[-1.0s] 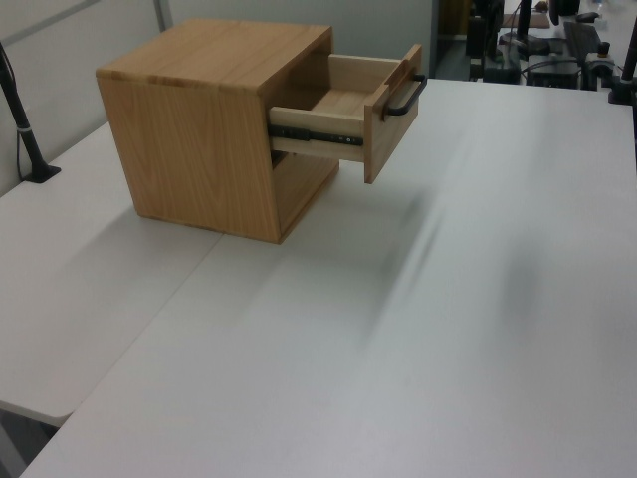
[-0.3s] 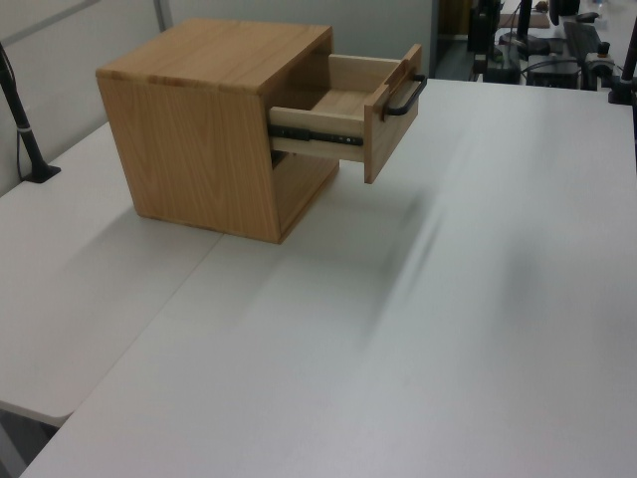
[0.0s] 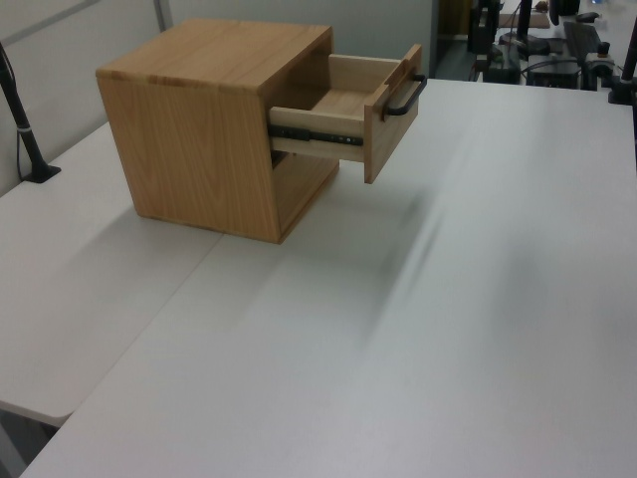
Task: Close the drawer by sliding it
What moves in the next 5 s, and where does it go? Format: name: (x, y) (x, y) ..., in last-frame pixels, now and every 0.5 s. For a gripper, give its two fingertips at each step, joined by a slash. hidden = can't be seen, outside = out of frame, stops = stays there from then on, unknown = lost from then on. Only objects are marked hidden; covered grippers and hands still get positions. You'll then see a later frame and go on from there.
wooden drawer with black handle: (346, 108) (346, 108) (346, 108) (330, 105) (289, 100) (261, 96) stops
gripper: (484, 65)/(481, 72) (464, 88)/(463, 89) (445, 111)/(444, 112) (412, 124)/(412, 125) (358, 111)/(358, 111) (317, 102)/(317, 102) (316, 102)/(316, 102) (358, 107)/(358, 108) (440, 95)/(440, 95) (493, 76)/(492, 80) (497, 65)/(488, 83)

